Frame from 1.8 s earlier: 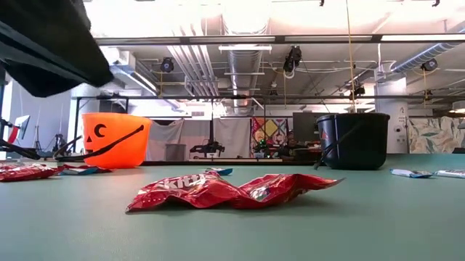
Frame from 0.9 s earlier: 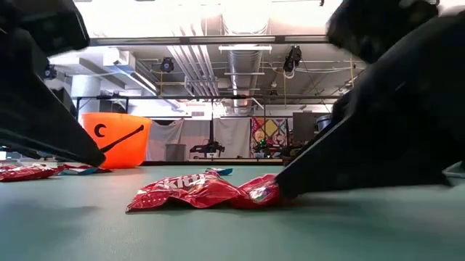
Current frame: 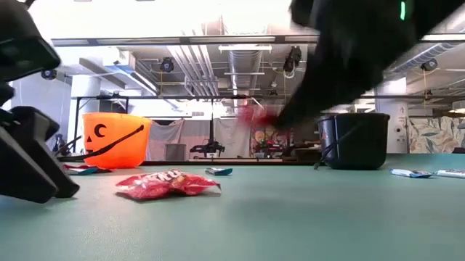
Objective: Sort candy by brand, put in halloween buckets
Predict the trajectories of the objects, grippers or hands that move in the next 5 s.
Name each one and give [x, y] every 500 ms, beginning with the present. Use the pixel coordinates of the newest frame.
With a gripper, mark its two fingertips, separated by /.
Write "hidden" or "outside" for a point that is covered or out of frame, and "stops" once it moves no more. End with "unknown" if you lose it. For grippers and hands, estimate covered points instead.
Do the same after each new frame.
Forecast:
red Skittles packet: [260, 117] [339, 70] hidden hidden hidden hidden hidden hidden hidden hidden hidden
red Skittles packet: [167, 185] [169, 186] [169, 186] [169, 186] [174, 185] [236, 181] [274, 178] [274, 178] [280, 170] [307, 133] [333, 96]
robot's left gripper: [66, 198]/[46, 201] [118, 135]/[120, 128] [93, 152]/[81, 136] [97, 126]/[83, 105] [122, 179]/[125, 171] [212, 188]/[226, 184] [255, 172]/[270, 169] [235, 80]/[242, 67] [214, 89]/[222, 78] [149, 48]/[147, 39] [37, 81]/[30, 82]
robot's right gripper: [280, 126]/[281, 126] [343, 70]/[344, 70] [365, 117]/[366, 117] [357, 131]/[363, 130] [343, 84]/[357, 88] [419, 23]/[393, 55] [367, 128]/[359, 133] [298, 166]/[296, 163] [292, 203]/[291, 194] [290, 184]/[290, 183] [337, 69]/[338, 69]

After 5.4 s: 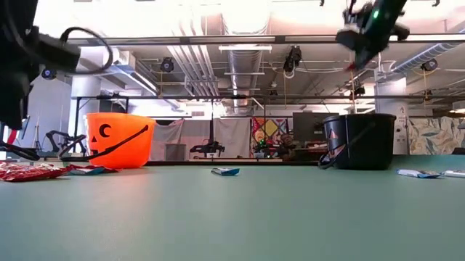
red Skittles packet: [32, 173] [32, 173] [32, 173] [32, 173] [37, 172] [43, 172] [48, 172] [160, 175] [227, 177] stops
red Skittles packet: [9, 168] [9, 168] [9, 168] [9, 168] [11, 168] [13, 167] [15, 167] [107, 171] [163, 173] stops
red Skittles packet: [91, 168] [91, 168] [91, 168] [91, 168] [93, 168] [95, 168] [97, 168] [101, 168] [104, 167] [111, 165] [181, 167]
robot's left gripper: [19, 121]/[14, 131] [6, 117]/outside [3, 121]/outside outside outside [19, 151]/[11, 157] [40, 176]/[36, 179] [165, 140]/[165, 142] [122, 145]/[126, 148] [110, 167]/[110, 168] [189, 155]/[189, 155]
robot's right gripper: [357, 65]/[358, 65] [362, 106]/[364, 106] [354, 122]/[360, 120] [336, 101]/[348, 99] [302, 46]/[312, 54] [298, 33]/[304, 43] [302, 26]/[305, 40] [303, 26]/[307, 40] [317, 7]/[315, 27] [321, 2]/[318, 23] outside/[321, 21]

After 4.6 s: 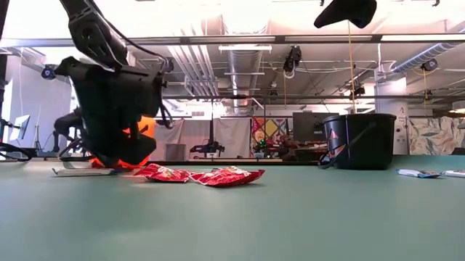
red Skittles packet: [113, 165] [198, 167] [209, 169] [219, 170] [230, 168] [279, 115] hidden hidden hidden hidden hidden
robot's left gripper: [116, 171]/[116, 171] [194, 145]/[194, 145] [156, 166]/[156, 166] [107, 158]/[107, 158] [49, 78]/[49, 78] [66, 84]/[66, 84] [108, 116]/[108, 116] [85, 141]/[85, 141] [91, 92]/[91, 92] [114, 73]/[114, 73] [100, 70]/[100, 70]
robot's right gripper: [320, 1]/[318, 23] outside/[319, 20] [294, 88]/[292, 96] [223, 147]/[246, 148] [235, 183]/[246, 180] [286, 116]/[287, 117] [347, 87]/[348, 86] [357, 126]/[359, 126] [353, 128]/[362, 126] [304, 68]/[312, 76] [278, 98]/[285, 108]

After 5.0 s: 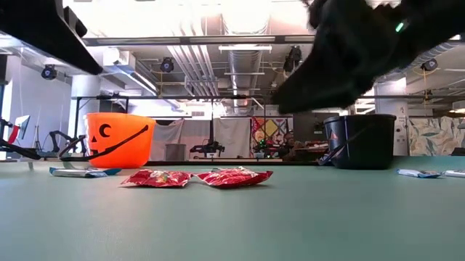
red Skittles packet: [233, 178] [230, 176] [227, 174] [258, 130] [307, 83] [341, 53] [347, 64] [349, 96] hidden hidden hidden
red Skittles packet: [156, 178] [151, 179] [146, 179] stops
robot's left gripper: [100, 70]/[100, 70] [84, 66]/[84, 66] [84, 62]/[84, 62] [103, 20]/[103, 20] outside outside outside outside [206, 5]/[206, 5] [209, 14]/[212, 9] [177, 58]/[188, 38]
robot's right gripper: [278, 98]/[285, 108] [222, 176]/[240, 169] [222, 197]/[230, 193] [269, 136]/[270, 135] [329, 79]/[330, 80] [355, 59]/[355, 60] [353, 60]/[354, 60] [352, 96]/[354, 95] [355, 115]/[357, 115] [357, 127]/[363, 126] [351, 85]/[365, 86]

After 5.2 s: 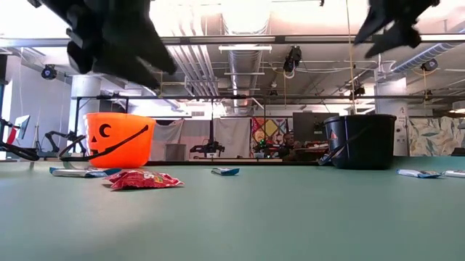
red Skittles packet: [142, 179] [142, 179] [148, 179] [207, 178] [324, 178] [341, 178] [340, 177] [339, 176] hidden hidden hidden
blue and white candy bar: [225, 172] [225, 172] [225, 172] [225, 172] hidden [235, 172] [235, 172] [235, 172] [229, 172] [223, 172] [218, 172]
blue and white candy bar: [85, 172] [85, 172] [85, 172] [88, 172] [96, 173] [96, 173] hidden hidden hidden hidden [76, 173]
robot's left gripper: [159, 87]/[174, 73] [148, 106]/[159, 100] [118, 170]/[124, 180] [175, 181]/[194, 183] [277, 144]/[307, 132] [175, 61]/[190, 29] [117, 183]/[131, 174] [107, 198]/[118, 196] [85, 202]/[90, 204] [36, 191]/[34, 200] [71, 159]/[73, 162]
robot's right gripper: [352, 47]/[363, 57] [346, 6]/[345, 28] [360, 12]/[351, 37] outside/[370, 19] [432, 114]/[393, 122] [349, 154]/[346, 151] [325, 183]/[328, 177] [329, 177]/[329, 175] [314, 91]/[314, 91] [353, 93]/[353, 93] [351, 124]/[352, 123]

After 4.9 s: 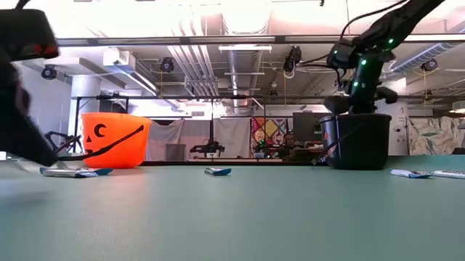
blue and white candy bar: [218, 172] [218, 172] [218, 171] [218, 169] [217, 167] [214, 170] [200, 169] [200, 128] [196, 78] [187, 57] [174, 57]
robot's left gripper: [58, 161]/[58, 164] [105, 158]/[108, 164] [120, 124]/[124, 126] [192, 135]/[220, 126] [210, 174]/[239, 168] [207, 178]/[220, 177] [195, 166]/[205, 167] [198, 123]/[208, 122] [189, 75]/[199, 74] [179, 53]/[188, 54] [167, 52]/[176, 53]
robot's right gripper: [354, 119]/[355, 119] [344, 113]/[355, 111] [297, 78]/[306, 83] [293, 64]/[300, 70] [311, 65]/[315, 72] [334, 57]/[333, 67] outside/[403, 25] outside outside outside outside

